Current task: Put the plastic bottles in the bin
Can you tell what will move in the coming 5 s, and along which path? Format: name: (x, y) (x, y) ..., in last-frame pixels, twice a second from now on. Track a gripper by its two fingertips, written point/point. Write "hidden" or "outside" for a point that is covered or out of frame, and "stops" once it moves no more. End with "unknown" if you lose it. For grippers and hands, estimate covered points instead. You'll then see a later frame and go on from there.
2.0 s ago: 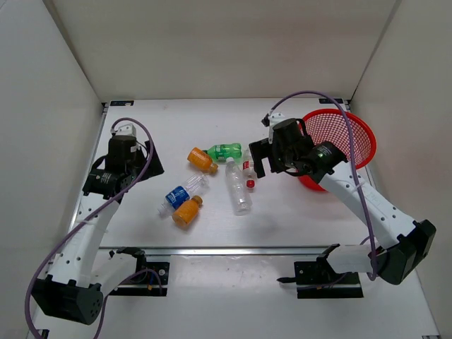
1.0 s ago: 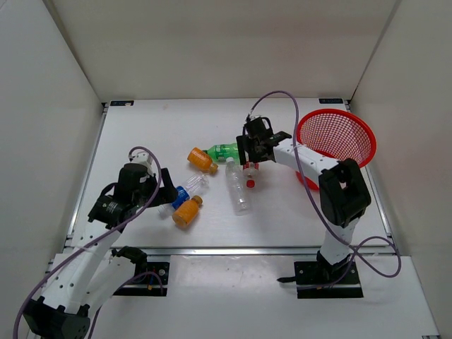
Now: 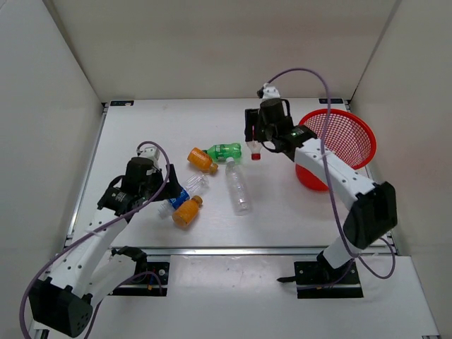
red mesh bin: (335, 146) (335, 146) (335, 146) (335, 146) (335, 146) (335, 146) (335, 146) (335, 146) (340, 135) (350, 111) (352, 109)
small bottle with red cap: (254, 138) (321, 135) (329, 154) (325, 163) (324, 162) (323, 162) (323, 162) (323, 162) hidden (340, 123) hidden
clear bottle with white cap: (238, 186) (238, 186) (239, 185) (243, 180) (252, 170) (291, 116) (336, 117) (326, 150) (330, 136) (339, 113) hidden
robot's left gripper: (158, 191)/(180, 188) (185, 190)/(207, 194) (199, 181)/(220, 186) (229, 184)/(250, 187) (240, 180)/(257, 182) (295, 96)/(314, 101) (334, 113)/(352, 121) (321, 107)/(343, 117) (169, 172)/(191, 168) (148, 190)/(171, 182) (152, 193)/(175, 186)
robot's right gripper: (247, 131)/(263, 129) (325, 111)/(344, 114) (330, 129)/(360, 133) (354, 136)/(388, 145) (350, 157)/(382, 168) (302, 176)/(331, 170) (281, 211)/(303, 194) (279, 216)/(303, 199) (279, 161)/(304, 156) (222, 145)/(241, 129) (269, 108)/(294, 98)

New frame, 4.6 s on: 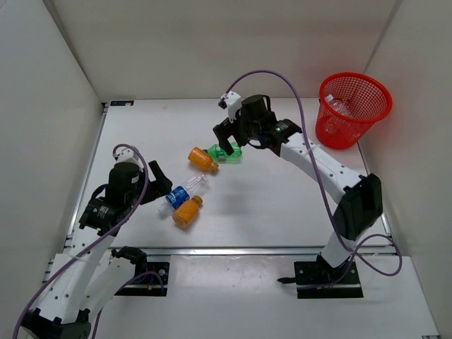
red mesh bin: (352, 109) (352, 109) (352, 109) (335, 113) (292, 122) (283, 124) stops
small bottle with red cap: (340, 123) hidden hidden hidden hidden hidden (277, 137) stops
clear bottle with white cap: (340, 111) hidden hidden hidden hidden hidden (278, 124) stops
orange bottle: (203, 160) (203, 160) (203, 160) (203, 160) (203, 160) (203, 160) (204, 160) (206, 160) (207, 162) (206, 160) (233, 103)
robot's left gripper: (148, 190)/(170, 182) (153, 193)/(175, 186) (154, 194)/(175, 186) (156, 193)/(176, 184) (160, 194)/(180, 187) (160, 195)/(181, 187) (156, 197)/(177, 191) (155, 203)/(177, 196) (155, 203)/(177, 197) (156, 204)/(178, 198) (159, 197)/(180, 190)
robot's right gripper: (221, 145)/(239, 128) (277, 104)/(303, 95) (320, 101)/(343, 95) (315, 111)/(318, 110) (263, 129)/(265, 127) (235, 137)/(254, 118) (191, 150)/(206, 131) (192, 161)/(204, 147) (190, 165)/(201, 152) (193, 165)/(202, 155) (214, 98)/(228, 88)

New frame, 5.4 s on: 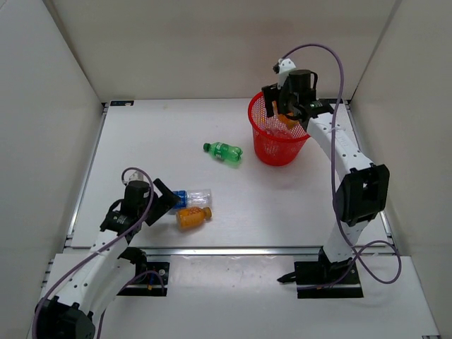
orange bottle: (285, 115) (284, 143) (284, 143) (284, 143) (284, 143) (284, 143) (284, 143) (284, 143) (284, 143) (284, 143) hidden
clear bottle with blue label: (184, 199) (184, 199) (186, 197) (195, 178) (236, 116) (268, 102) (280, 125) (281, 127) (281, 127) (281, 127) hidden
orange bottle: (193, 217) (193, 216) (193, 217) (192, 219) (194, 220) (199, 220) (200, 220) (197, 220) (196, 220) (202, 221) (242, 148)
robot's left gripper: (163, 212)/(179, 199) (166, 207)/(177, 190) (167, 203)/(180, 186) (179, 186)/(190, 175) (204, 105)/(219, 97) (261, 82)/(284, 79) (231, 97)/(257, 98) (135, 186)/(158, 175) (116, 194)/(141, 181) (111, 187)/(136, 175) (140, 188)/(163, 178)
robot's right gripper: (266, 106)/(287, 99) (282, 97)/(309, 89) (320, 109)/(352, 108) (332, 147)/(363, 153) (338, 187)/(367, 197) (338, 188)/(367, 198) (296, 192)/(324, 187) (226, 207)/(245, 188) (183, 218)/(203, 201) (192, 215)/(206, 206) (224, 141)/(242, 132)

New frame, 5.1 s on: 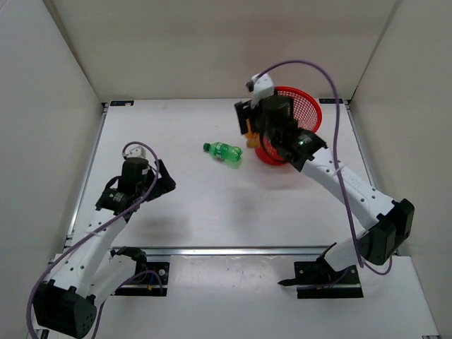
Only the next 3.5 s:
orange bottle: (251, 130) (292, 112) (299, 126) stops
green bottle: (224, 152) (224, 152) (226, 149) (231, 145) (232, 138) (234, 127) (277, 114) (285, 108)
robot's left gripper: (153, 192)/(174, 183) (186, 179)/(204, 169) (208, 157)/(224, 145) (221, 147)/(235, 132) (232, 145)/(241, 139) (222, 93)/(235, 85) (266, 100)/(287, 95) (224, 118)/(248, 116)
robot's right gripper: (241, 116)/(260, 108) (288, 95)/(308, 89) (315, 95)/(348, 91) (354, 136)/(387, 143) (363, 145)/(396, 155) (348, 181)/(377, 193) (345, 181)/(374, 192) (325, 186)/(354, 193)

